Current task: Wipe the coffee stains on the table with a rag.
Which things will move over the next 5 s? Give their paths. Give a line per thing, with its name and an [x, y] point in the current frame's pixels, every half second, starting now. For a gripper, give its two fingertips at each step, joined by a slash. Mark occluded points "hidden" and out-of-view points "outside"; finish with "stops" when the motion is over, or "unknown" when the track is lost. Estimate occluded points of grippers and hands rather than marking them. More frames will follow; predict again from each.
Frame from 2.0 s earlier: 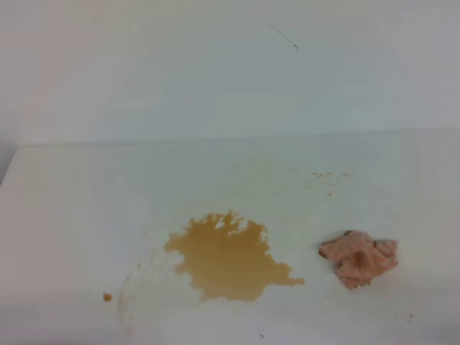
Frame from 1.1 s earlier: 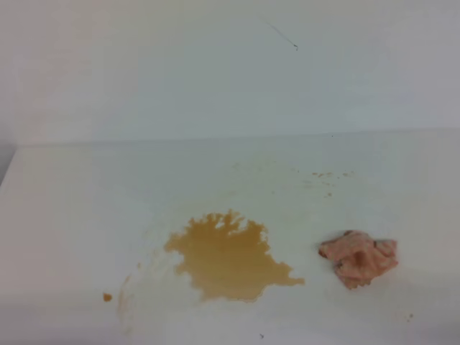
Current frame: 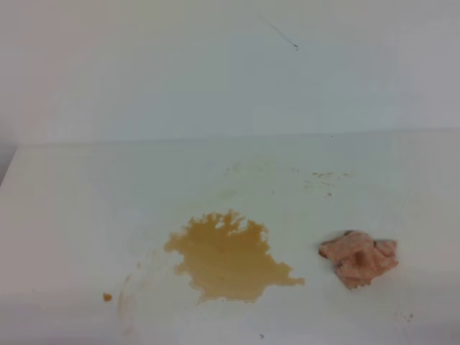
pink rag: [359, 259] [359, 259] [359, 259] [359, 259] [359, 259] [359, 259] [359, 259] [358, 260] [358, 262] [347, 268] [290, 285]
robot's right gripper: outside outside outside outside outside outside [439, 221]/outside [365, 240]/[407, 221] [341, 250]/[379, 233] [339, 269]/[349, 265] [285, 276]/[288, 275]

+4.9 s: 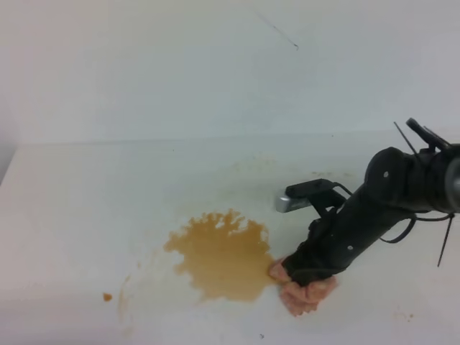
pink rag: [304, 285] [236, 285] [216, 286] [217, 270] [219, 255] [235, 239] [261, 217] [272, 220] [247, 244] [204, 271] [177, 268]
robot's right gripper: [297, 277]/[301, 275] [235, 279]/[239, 276] [204, 270]/[208, 268] [180, 265]/[183, 263] [207, 259]/[210, 257] [244, 232]/[247, 230] [258, 205]/[261, 203] [274, 214]/[277, 213] [250, 253]/[253, 252] [194, 280]/[197, 277] [174, 256]/[176, 253]

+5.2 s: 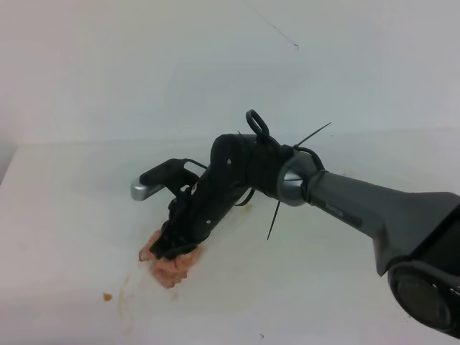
pink rag: [170, 259] [226, 213] [203, 238] [180, 262] [157, 287] [194, 168] [291, 156] [346, 194] [375, 245] [356, 270] [356, 270]
robot's right gripper: [173, 250]/[176, 247] [227, 211]/[230, 209] [226, 208]/[228, 206] [172, 246]/[174, 245] [150, 269]/[153, 266] [193, 160]/[196, 157] [287, 138]/[290, 135] [351, 182]/[355, 179] [370, 221]/[385, 216] [372, 202]/[404, 189] outside

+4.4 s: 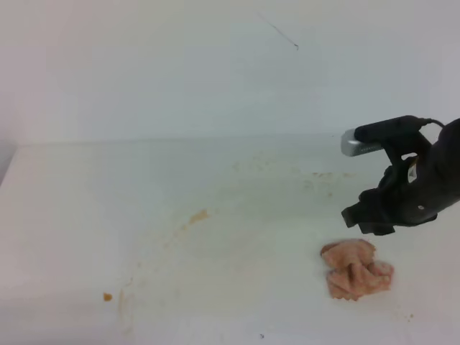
robot's right gripper: [364, 214]/[399, 200] outside outside outside outside outside outside outside outside outside outside

